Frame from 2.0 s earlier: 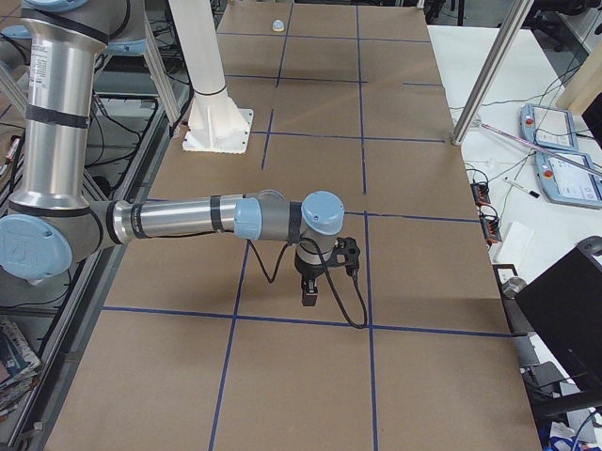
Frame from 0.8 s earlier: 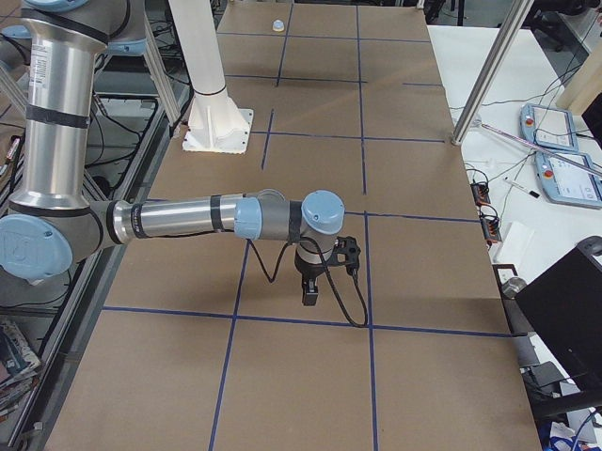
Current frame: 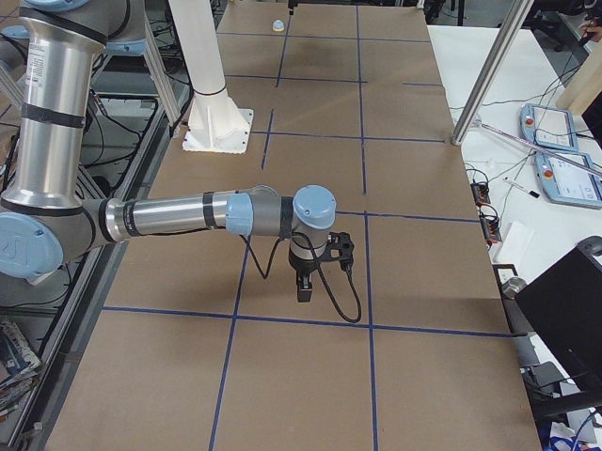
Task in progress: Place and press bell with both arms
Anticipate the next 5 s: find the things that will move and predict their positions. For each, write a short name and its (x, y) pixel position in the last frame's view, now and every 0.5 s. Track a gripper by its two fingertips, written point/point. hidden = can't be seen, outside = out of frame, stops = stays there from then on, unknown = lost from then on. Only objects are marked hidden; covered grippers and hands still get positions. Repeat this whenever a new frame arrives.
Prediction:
small blue and white bell: (278, 25) (278, 25) (278, 25) (278, 25) (278, 25) (288, 23) (303, 20) (317, 16) (333, 34) (346, 64) (349, 89)
robot's left gripper: (290, 13)/(286, 20) (279, 23)/(275, 30) (275, 26)/(270, 33) (274, 27)/(269, 34) (273, 30)/(269, 35) (282, 30)/(278, 34) (299, 25)/(296, 30) (314, 19)/(312, 25) (328, 30)/(327, 37) (346, 72)/(348, 80) (355, 113)/(358, 122)

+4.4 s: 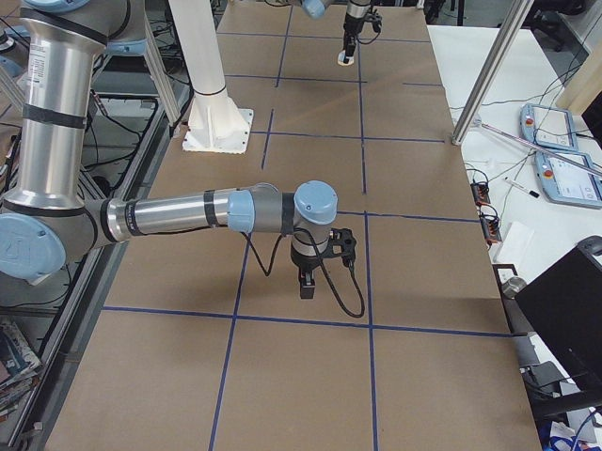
small blue and white bell: (345, 58) (348, 83) (351, 107) (355, 132) (355, 133) (355, 133) (355, 133) (355, 133) hidden hidden (355, 133)
robot's left gripper: (341, 60)/(342, 68) (355, 105)/(357, 114) (351, 126)/(354, 135) (350, 130)/(352, 140) (356, 117)/(360, 130) (363, 85)/(363, 97) (364, 46)/(361, 55) (354, 16)/(350, 25) outside/(333, 6) stops
robot's right gripper: (302, 263)/(304, 294) (302, 264)/(304, 295) (302, 265)/(304, 296) (302, 267)/(304, 297) (302, 266)/(305, 297) (306, 263)/(309, 293) (309, 259)/(313, 290) (317, 251)/(321, 281) (333, 222)/(336, 250) (342, 157)/(344, 178) (346, 125)/(346, 141)

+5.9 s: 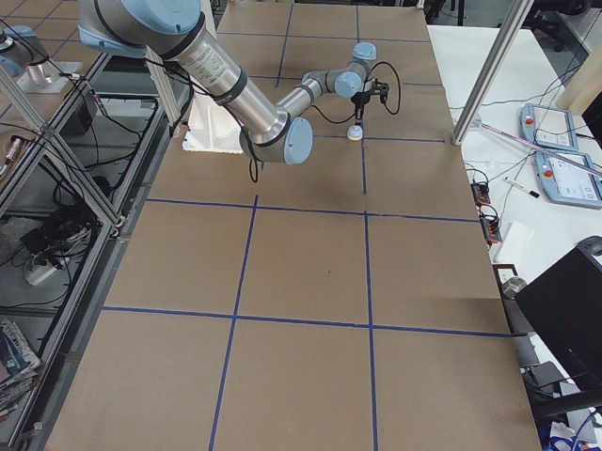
robot's left gripper: outside/(329, 5) outside/(328, 5) outside/(328, 5) outside/(329, 5) outside/(327, 5) outside/(324, 5) outside/(323, 5) outside/(318, 3) stops
robot's right gripper: (357, 125)/(357, 125) (355, 126)/(355, 126) (354, 129)/(354, 129) (362, 120)/(362, 120) (375, 125)/(374, 129) (389, 149)/(388, 168) (384, 192)/(390, 214) (355, 252)/(365, 280) (328, 282)/(334, 314) (323, 285)/(329, 318) (322, 286)/(327, 319)

